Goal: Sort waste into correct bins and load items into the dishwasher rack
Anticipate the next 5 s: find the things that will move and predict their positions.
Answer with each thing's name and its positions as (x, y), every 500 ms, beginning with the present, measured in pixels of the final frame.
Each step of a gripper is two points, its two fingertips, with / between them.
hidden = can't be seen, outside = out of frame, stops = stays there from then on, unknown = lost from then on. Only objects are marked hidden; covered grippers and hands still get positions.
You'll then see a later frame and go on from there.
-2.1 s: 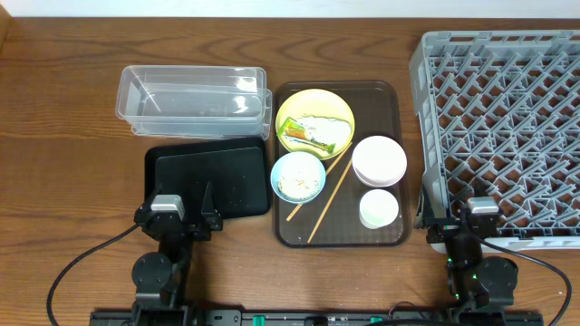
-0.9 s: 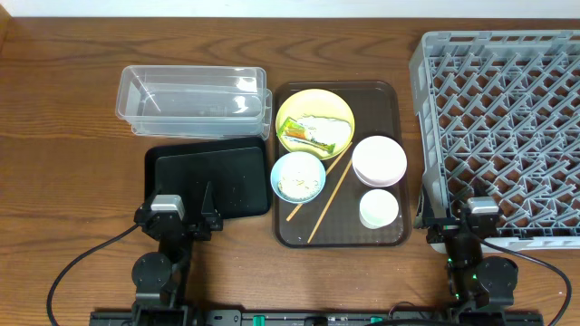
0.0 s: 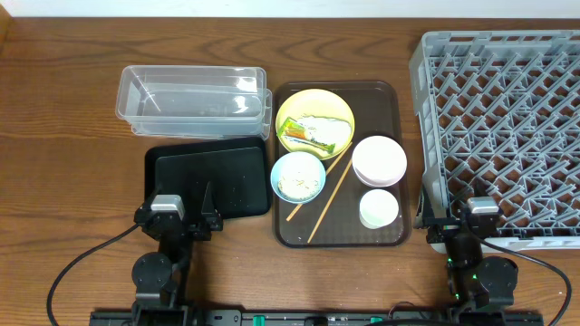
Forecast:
crumpled white napkin: (324, 130) (324, 130) (324, 130) (324, 130) (324, 130) (324, 130) (324, 130) (325, 130) (326, 122) (268, 88) hidden
robot's left gripper: (162, 186)/(209, 185) (162, 186)/(208, 184) (163, 190)/(208, 184) (171, 180)/(218, 173) (198, 130)/(243, 130) (281, 75)/(318, 99) (309, 91)/(337, 116) (313, 114)/(332, 134) (322, 115)/(323, 116) (251, 73)/(252, 74) (238, 82)/(260, 87)
robot's right gripper: (422, 186)/(472, 184) (422, 186)/(472, 183) (426, 186)/(475, 186) (427, 171)/(477, 174) (424, 164)/(474, 167) stops

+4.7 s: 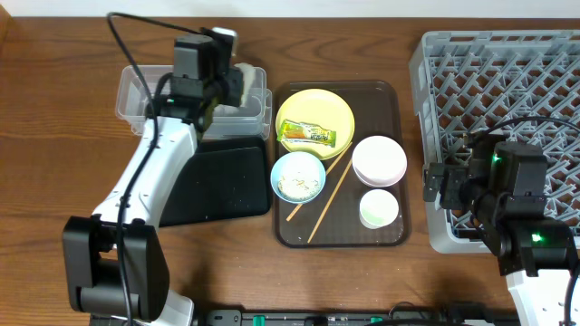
crumpled white napkin: (242, 81) hidden hidden (229, 111) stops
green snack wrapper: (307, 134) (307, 134) (309, 134) (311, 135) hidden (231, 98) hidden hidden (240, 101) stops
light blue bowl: (298, 177) (298, 177) (298, 180) (298, 188) stops
rice leftovers: (298, 183) (298, 183) (297, 185) (298, 192) (301, 199) (301, 199) (301, 199) (301, 199) (301, 199) (301, 199) hidden
wooden chopstick: (319, 182) (319, 182) (319, 185) (324, 190) (331, 195) stops
robot's left gripper: (226, 71)/(233, 72) (265, 89)/(293, 104) (306, 117)/(323, 143) (308, 124)/(321, 143) (307, 119)/(308, 119) (232, 75)/(244, 77) (224, 81)/(256, 85) (249, 123)/(290, 125) (300, 166)/(333, 166) (319, 195)/(340, 195) (325, 196)/(326, 196)

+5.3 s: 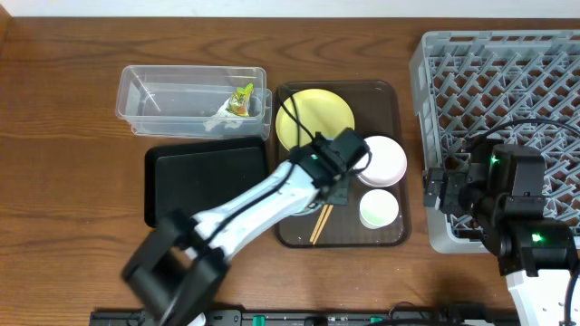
light blue bowl: (301, 189) (258, 169) (240, 170) (233, 174) (228, 178) (228, 176) (250, 170) (288, 171) (312, 184) stops
rice leftovers: hidden (243, 168) (230, 181) (222, 195) stops
robot's left gripper: (324, 188)/(326, 188) (275, 157)/(276, 157) (245, 172)/(245, 172) (230, 159)/(230, 158) (221, 155)/(221, 154) (217, 149)/(217, 148) (255, 153)/(256, 153) (317, 182)/(318, 182) (319, 185)/(334, 192) (341, 172)/(357, 181) (355, 205)/(359, 208)

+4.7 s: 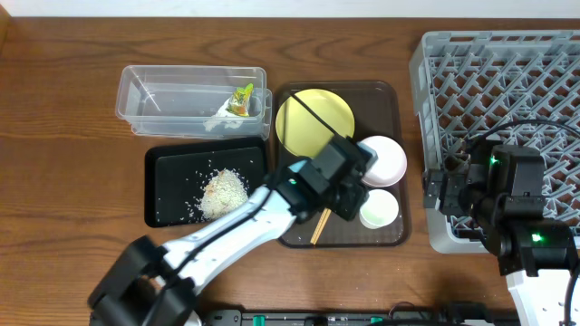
white cup: (378, 209) (367, 213) (351, 164) (342, 136) (352, 146) (378, 142) (411, 143) (465, 168) (520, 193) (518, 189) hidden
robot's left gripper: (353, 190)/(368, 199) (356, 205)/(357, 206) (315, 121)/(316, 121) (338, 145)/(338, 145) (339, 150)/(339, 149) (315, 151)/(329, 146) (227, 149)/(253, 145) (208, 150)/(238, 145) stops
robot's right gripper: (423, 176)/(472, 180) (423, 176)/(472, 179) (394, 167)/(436, 158) (349, 173)/(361, 139) (351, 169)/(354, 141) (353, 154)/(362, 135) (426, 150)/(451, 147) (519, 179)/(548, 191) (513, 186)/(539, 199) (494, 167)/(528, 188) (428, 126)/(456, 129)

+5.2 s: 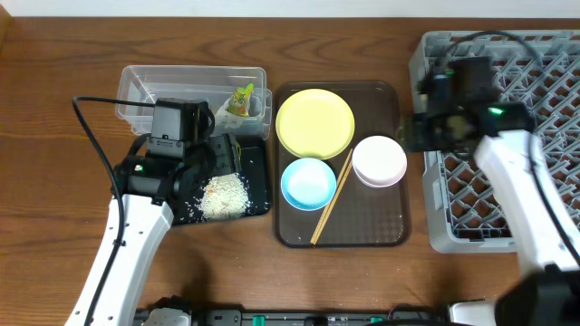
light blue bowl: (308, 184) (308, 184) (308, 184) (308, 184) (308, 184) (308, 184) (308, 184) (308, 184) (308, 184) (308, 184) (324, 162)
pale pink bowl: (379, 161) (380, 161) (381, 160) (380, 160) (388, 141) (443, 69) (507, 14) (483, 48) (468, 65) hidden (447, 89)
robot's left gripper: (207, 153)/(237, 149) (207, 155)/(237, 150) (207, 155)/(237, 150) (207, 155)/(237, 150) (207, 155)/(237, 150) (207, 155)/(237, 150) (207, 156)/(237, 151) (207, 156)/(237, 151) (207, 157)/(237, 152) (188, 167)/(220, 159) (181, 168)/(212, 158)
robot's right gripper: (396, 137)/(420, 135) (395, 161)/(400, 161) (397, 152)/(407, 152) (405, 153)/(412, 153) (408, 149)/(408, 149) (490, 59)/(490, 59) (523, 36)/(523, 36) (495, 60)/(495, 60) (461, 95)/(477, 93) (373, 125)/(391, 123) (331, 180)/(343, 177)

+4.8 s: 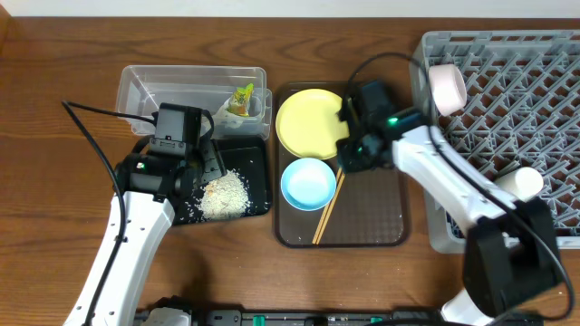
light blue bowl: (308, 184) (348, 129) (410, 58) (529, 31) (535, 65) (538, 68) (513, 80) hidden (492, 89) stops
robot's right gripper: (338, 165)/(354, 162) (339, 177)/(339, 177) (457, 50)/(457, 50) (553, 36)/(553, 36) (551, 63)/(551, 63) (557, 65)/(557, 65) (520, 70)/(536, 69) (458, 77)/(490, 77) (365, 139)/(393, 137) (340, 193)/(355, 192) (339, 193)/(353, 194)

